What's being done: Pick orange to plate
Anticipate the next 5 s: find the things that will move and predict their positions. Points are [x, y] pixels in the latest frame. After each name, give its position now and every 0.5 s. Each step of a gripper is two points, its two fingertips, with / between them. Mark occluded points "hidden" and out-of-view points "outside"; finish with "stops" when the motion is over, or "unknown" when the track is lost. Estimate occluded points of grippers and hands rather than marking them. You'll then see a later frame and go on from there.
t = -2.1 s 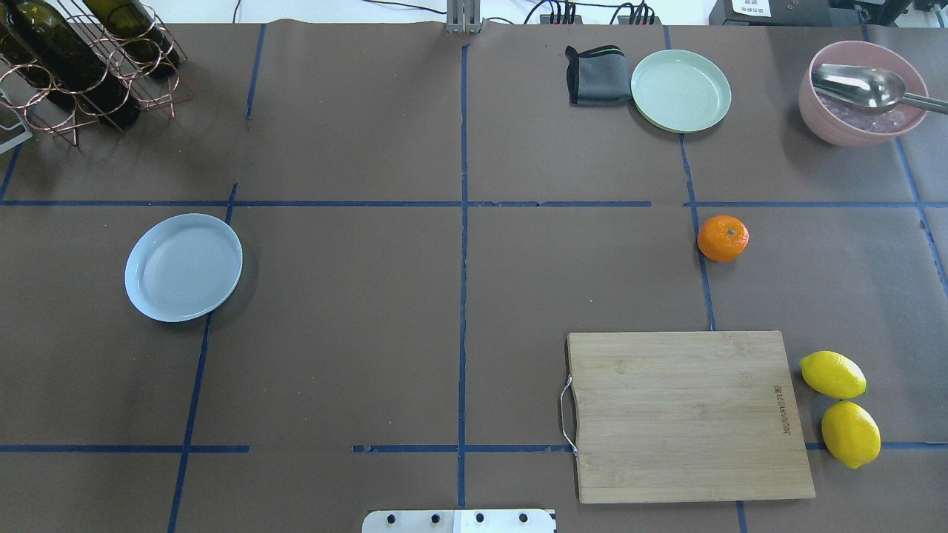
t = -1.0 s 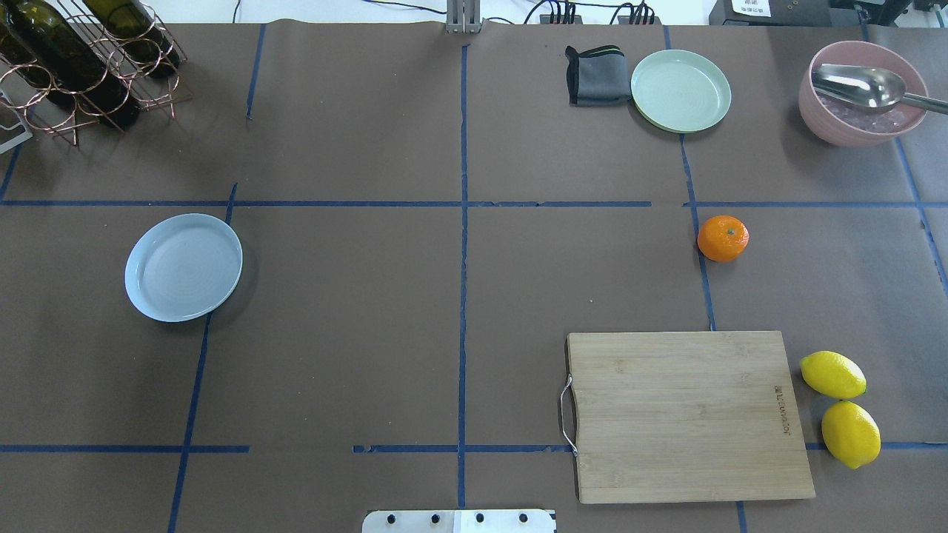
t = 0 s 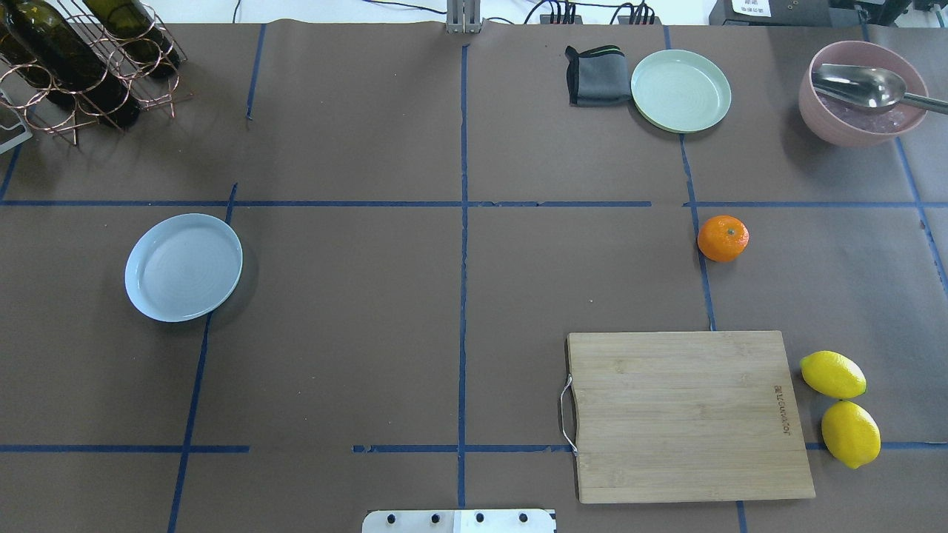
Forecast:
light blue plate: [184, 268] [184, 268] [184, 268] [184, 268] [184, 268] [184, 268] [184, 268] [182, 262] [216, 217] [271, 152] [346, 167]
robot's left gripper: outside/[1, 173] [28, 205]/[82, 204] [80, 236]/[132, 232] [104, 257]/[155, 253] [113, 262]/[158, 259] [126, 262]/[150, 261] [131, 262]/[147, 261] [134, 266]/[135, 265] [115, 229]/[116, 229] [196, 160]/[198, 159] [320, 197]/[322, 196]
robot's right gripper: outside outside outside outside outside outside outside outside outside outside [946, 144]/outside

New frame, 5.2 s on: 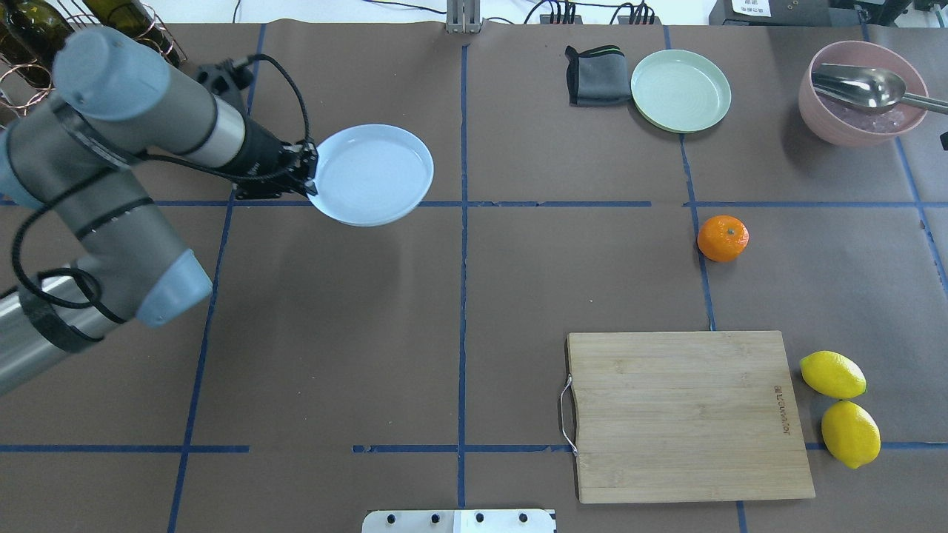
light blue plate: [370, 175] [451, 246] [462, 264] stops
orange: [723, 238] [723, 238] [723, 238] [723, 238] [723, 238] [723, 238] [723, 238] [723, 238] [723, 238] [720, 237] [654, 229]
robot's left gripper: [347, 216]/[348, 216] [395, 265]/[397, 265] [406, 281]/[410, 279] [352, 235]/[399, 218] [270, 195]/[327, 189] [217, 179]/[276, 178] [208, 178]/[268, 176] [206, 178]/[266, 177] [198, 181]/[258, 179] [184, 171]/[245, 171] [102, 151]/[163, 162]
robot's right gripper: [935, 145]/outside [909, 151]/outside [882, 156]/[941, 162] [830, 178]/[890, 181] [765, 208]/[822, 207] [716, 219]/[771, 215] [704, 232]/[758, 226] [700, 238]/[752, 231] [697, 240]/[745, 233] [694, 237]/[735, 231] [639, 220]/[684, 215]

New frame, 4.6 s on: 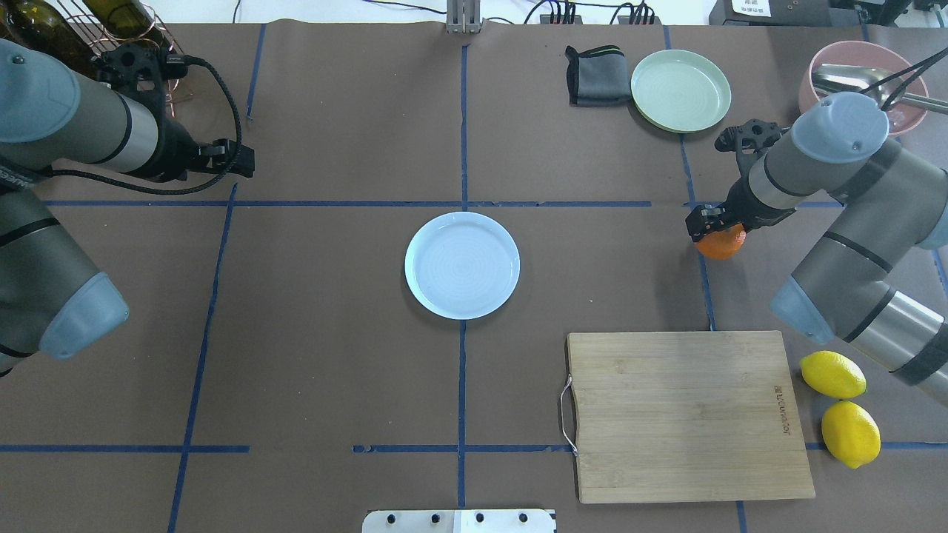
orange: [720, 237] [644, 228] [548, 247] [489, 262] [465, 266] stops
robot's left gripper: [178, 169]/[239, 170] [85, 148]/[147, 161] outside/[54, 161] outside/[22, 162] outside/[1, 179] outside outside outside outside outside outside
robot's right gripper: [691, 236]/[732, 230] [628, 221]/[672, 217] [527, 243]/[572, 242] [464, 260]/[507, 259] [443, 264]/[486, 262] [426, 259]/[480, 256] [464, 228]/[521, 224] [624, 178]/[687, 170] [819, 145]/[879, 129] outside outside

